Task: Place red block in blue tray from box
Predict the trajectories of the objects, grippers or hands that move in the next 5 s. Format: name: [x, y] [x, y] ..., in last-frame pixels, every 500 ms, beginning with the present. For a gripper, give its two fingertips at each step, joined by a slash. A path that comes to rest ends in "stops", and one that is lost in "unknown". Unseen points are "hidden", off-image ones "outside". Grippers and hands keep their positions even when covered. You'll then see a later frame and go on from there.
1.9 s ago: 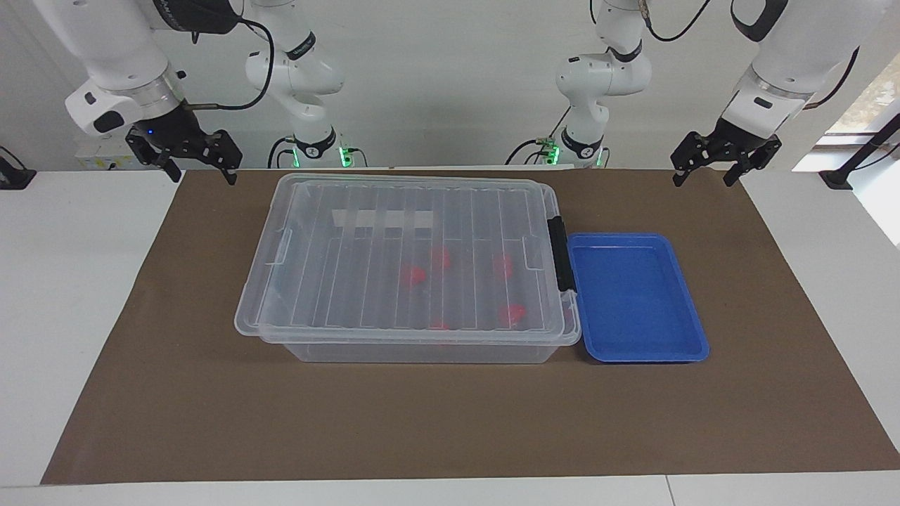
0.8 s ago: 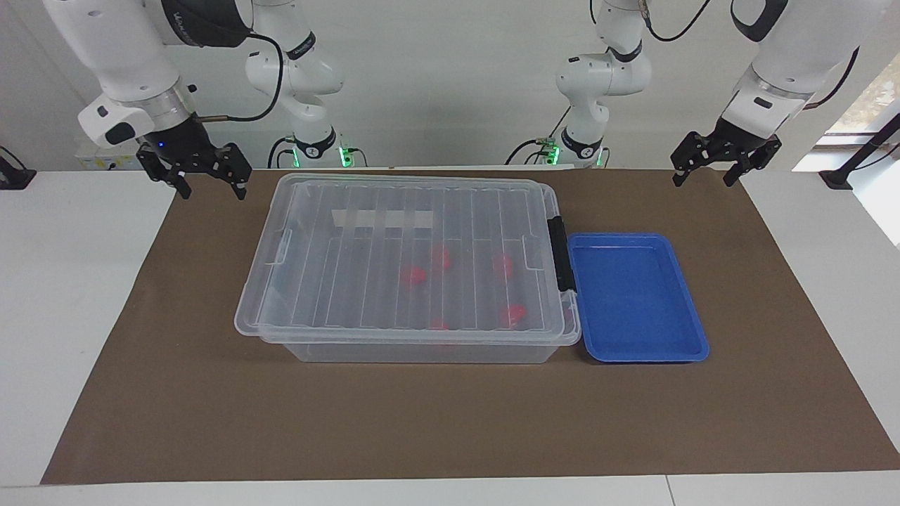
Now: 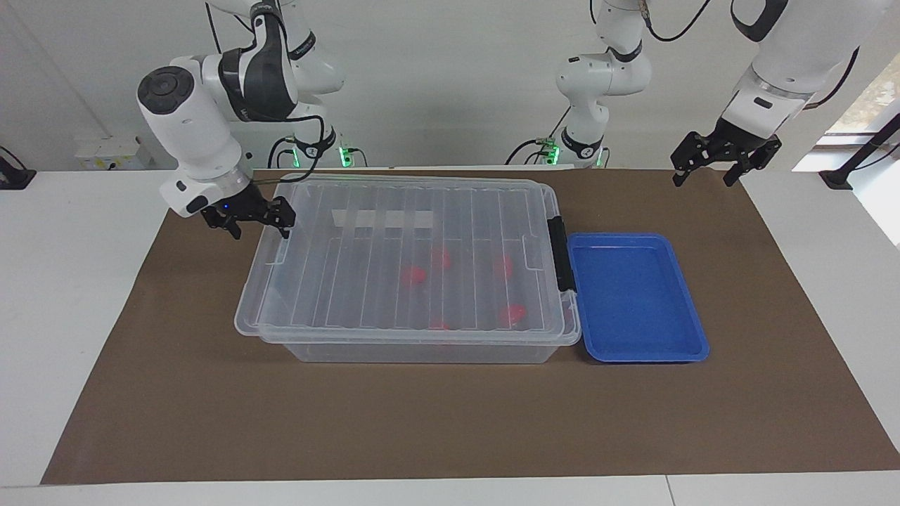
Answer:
clear plastic box lid: [405, 254] [404, 254] [383, 253] [362, 252] [344, 252] [324, 251] [312, 250] stops
robot's left gripper: [682, 181]/[729, 181] [682, 181]/[729, 181] [682, 181]/[729, 181] [682, 181]/[729, 181] [682, 181]/[729, 181] [681, 181]/[728, 181] [627, 198]/[675, 200] [545, 213]/[588, 214] [501, 229]/[542, 229] [484, 251]/[521, 251] [482, 255]/[518, 255]
robot's right gripper: [240, 235]/[285, 235] [232, 240]/[274, 242] [215, 241]/[257, 243] [193, 239]/[236, 241] [167, 237]/[210, 239] [150, 234]/[194, 234] [140, 232]/[185, 232] [137, 231]/[182, 231] [136, 231]/[181, 231] [136, 216]/[185, 216] [162, 178]/[214, 178]

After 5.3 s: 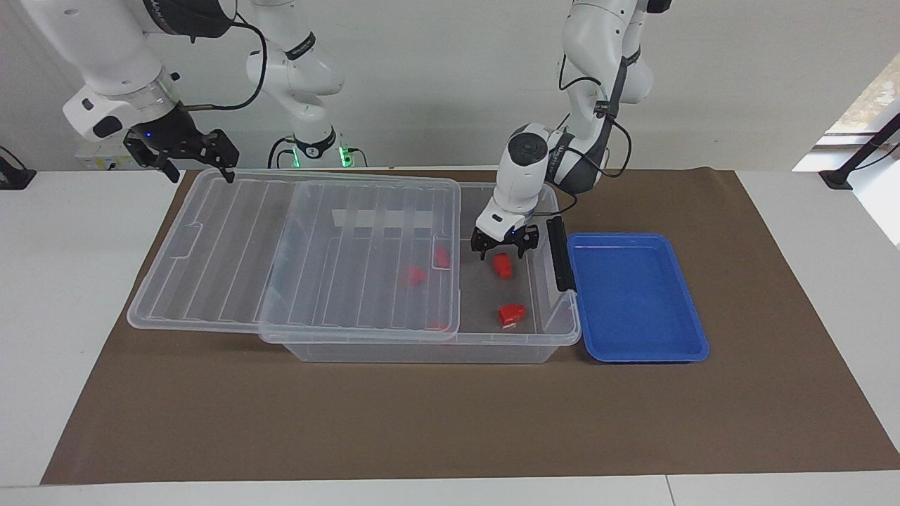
clear plastic box lid: [305, 250] [305, 250] [305, 250] [305, 250] [305, 250] [305, 250] [305, 250] [305, 250] [322, 252] [351, 254] [378, 254]
red block: [502, 266] [503, 264] [512, 237] [565, 216] [617, 245] [631, 279] [629, 292] stops
robot's left gripper: [483, 260]/[517, 258] [489, 265]/[510, 262] [500, 244]/[512, 242] [554, 214]/[568, 212] [626, 234]/[640, 234] [616, 284]/[630, 283] [623, 290]/[637, 289] [621, 280]/[658, 278] [649, 236]/[692, 234] [680, 198]/[726, 195] [689, 191]/[735, 188]
robot's right gripper: [181, 177]/[233, 177] [192, 170]/[244, 170] [192, 170]/[244, 170] [192, 170]/[244, 170] [174, 172]/[227, 172] [109, 210]/[127, 211] [132, 243]/[132, 243] [148, 247]/[148, 247] [176, 255]/[177, 255] [206, 260]/[206, 260] [233, 262]/[233, 262]

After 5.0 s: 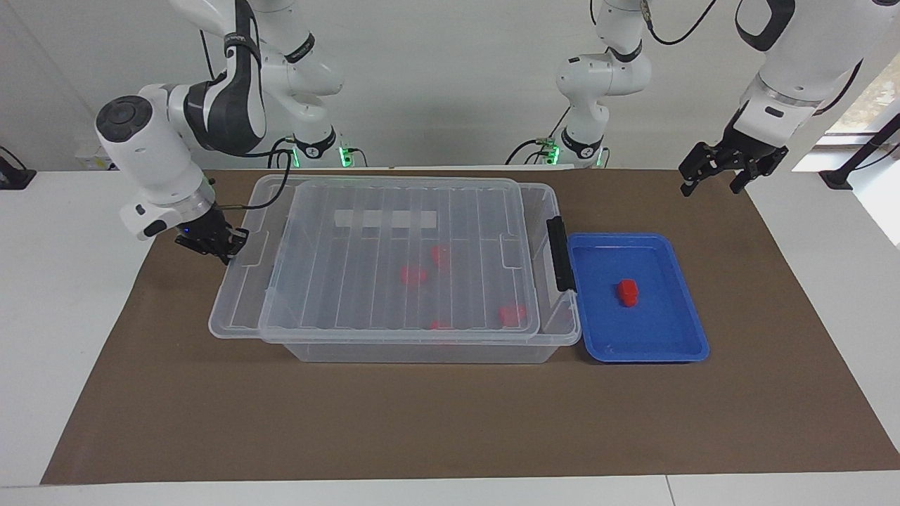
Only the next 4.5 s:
clear plastic box lid: [378, 254] [398, 254] stops
robot's right gripper: [233, 262]/[233, 262] [247, 261]/[247, 261] [247, 261]/[247, 261] [248, 261]/[248, 261] [255, 261]/[255, 261] [242, 240]/[246, 241] [193, 174]/[236, 178] stops

